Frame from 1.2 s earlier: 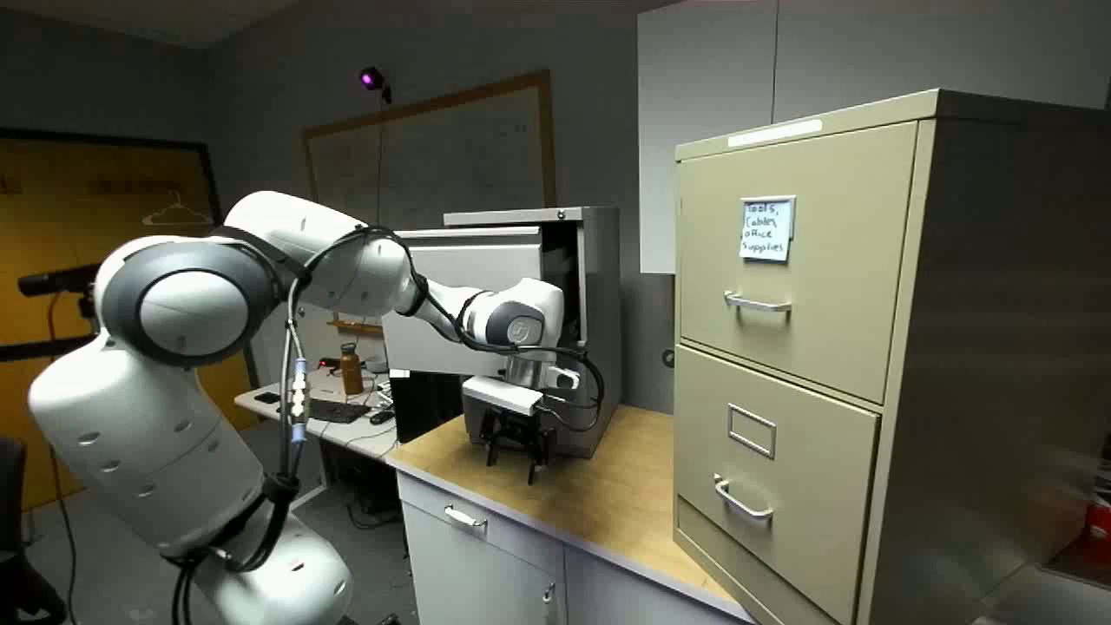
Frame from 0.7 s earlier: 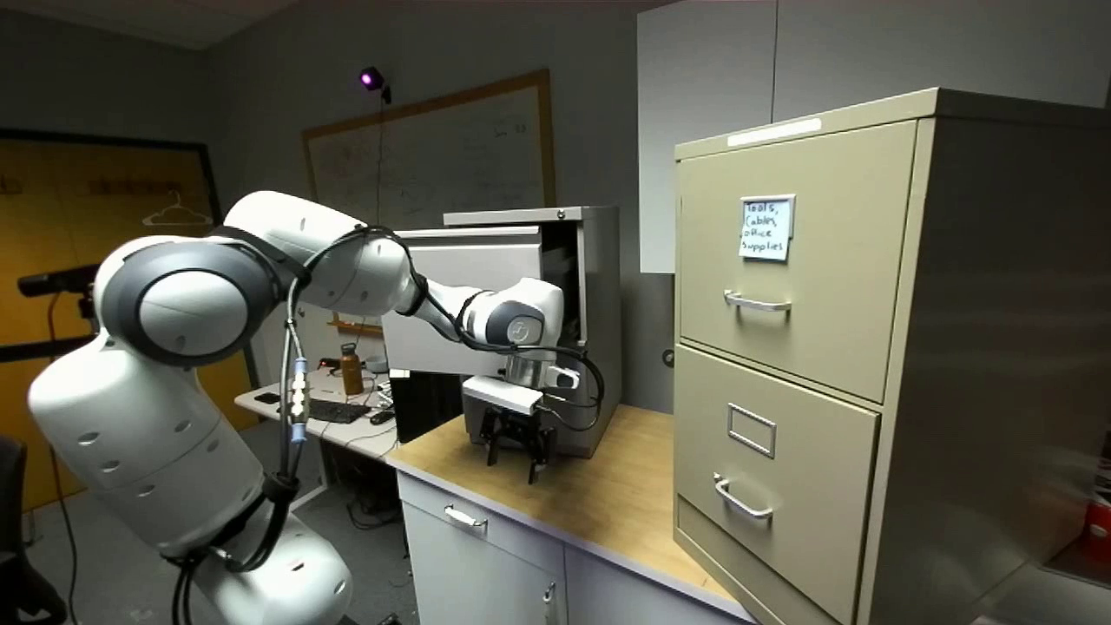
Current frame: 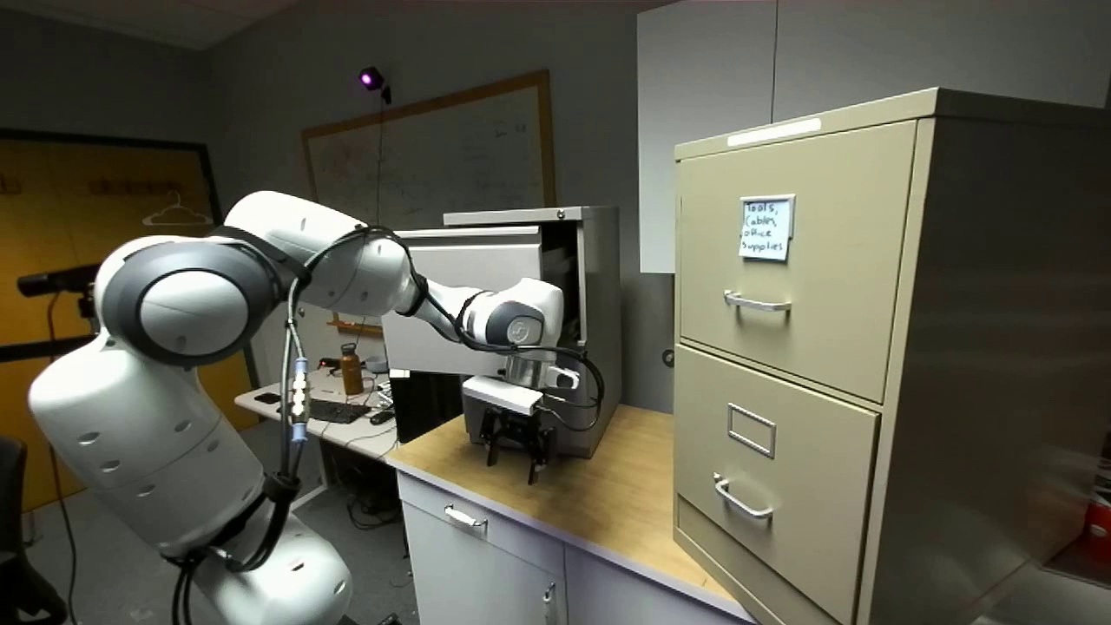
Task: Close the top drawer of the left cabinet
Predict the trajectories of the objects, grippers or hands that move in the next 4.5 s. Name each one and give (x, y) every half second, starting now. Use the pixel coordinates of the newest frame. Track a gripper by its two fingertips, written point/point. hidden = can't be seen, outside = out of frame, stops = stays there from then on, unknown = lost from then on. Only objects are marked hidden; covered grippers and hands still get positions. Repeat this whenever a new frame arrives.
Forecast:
gray metal cabinet drawer: (476, 302) (476, 302) (476, 302) (476, 302) (476, 302) (479, 301) (485, 298) (499, 290) (510, 286) (517, 283)
gripper: (533, 483)/(494, 467) (537, 466)/(498, 454) (541, 427)/(503, 420) (527, 374)/(511, 375) (516, 339)/(515, 339) (509, 329)/(509, 329) (514, 324)/(513, 324) (526, 311)/(526, 311) (535, 302)/(535, 302) (533, 300)/(532, 300)

